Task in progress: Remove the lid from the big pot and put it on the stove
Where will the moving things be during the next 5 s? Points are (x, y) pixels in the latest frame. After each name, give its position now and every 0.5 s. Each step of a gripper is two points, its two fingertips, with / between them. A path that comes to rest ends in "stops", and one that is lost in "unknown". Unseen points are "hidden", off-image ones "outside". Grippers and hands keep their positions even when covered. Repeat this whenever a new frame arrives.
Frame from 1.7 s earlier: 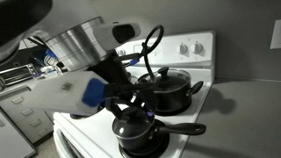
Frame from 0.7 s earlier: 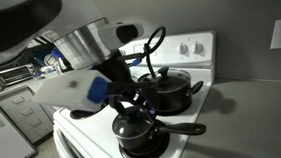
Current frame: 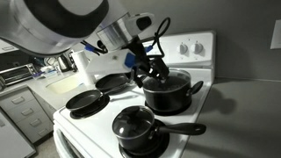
gripper: (164, 87)/(142, 86) (165, 76)/(144, 78) (169, 73)/(150, 73) (171, 71)/(153, 72) (167, 71)/(150, 68) (170, 73)/(152, 68) (170, 74)/(152, 69) (167, 79)/(150, 74) (171, 75)/(153, 73) (170, 74)/(154, 72) (178, 71)/(164, 68)

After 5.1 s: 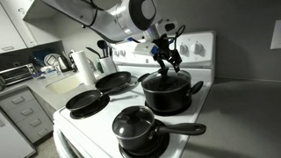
large glass lid: (166, 80) (166, 80) (166, 80) (166, 79) (166, 79) (163, 77) (158, 75) (147, 70) (137, 66) (117, 69) (101, 81)
big black pot: (167, 91) (167, 91) (167, 91) (167, 91) (167, 91) (165, 91) (163, 90) stops
gripper: (178, 71)/(164, 68) (171, 74)/(160, 68) (168, 77)/(158, 71) (168, 75)/(162, 72) (168, 75)/(163, 72) (167, 73)/(162, 71) (157, 69)/(152, 67) (149, 64)/(144, 63) (140, 60)/(135, 59) (118, 61)/(114, 59) (99, 74)/(95, 72)

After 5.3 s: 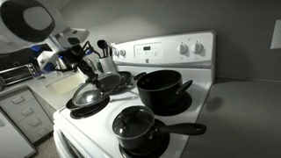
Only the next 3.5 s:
large glass lid: (97, 89) (101, 99) (103, 107) (101, 115) (102, 121) (105, 119) (108, 117) (110, 116)
gripper: (97, 81)/(93, 79) (103, 96)/(99, 91) (104, 101)/(101, 96) (101, 109)/(98, 104) (105, 114)/(102, 110) (110, 112)/(106, 108) (110, 110)/(107, 106) (111, 109)/(105, 103)

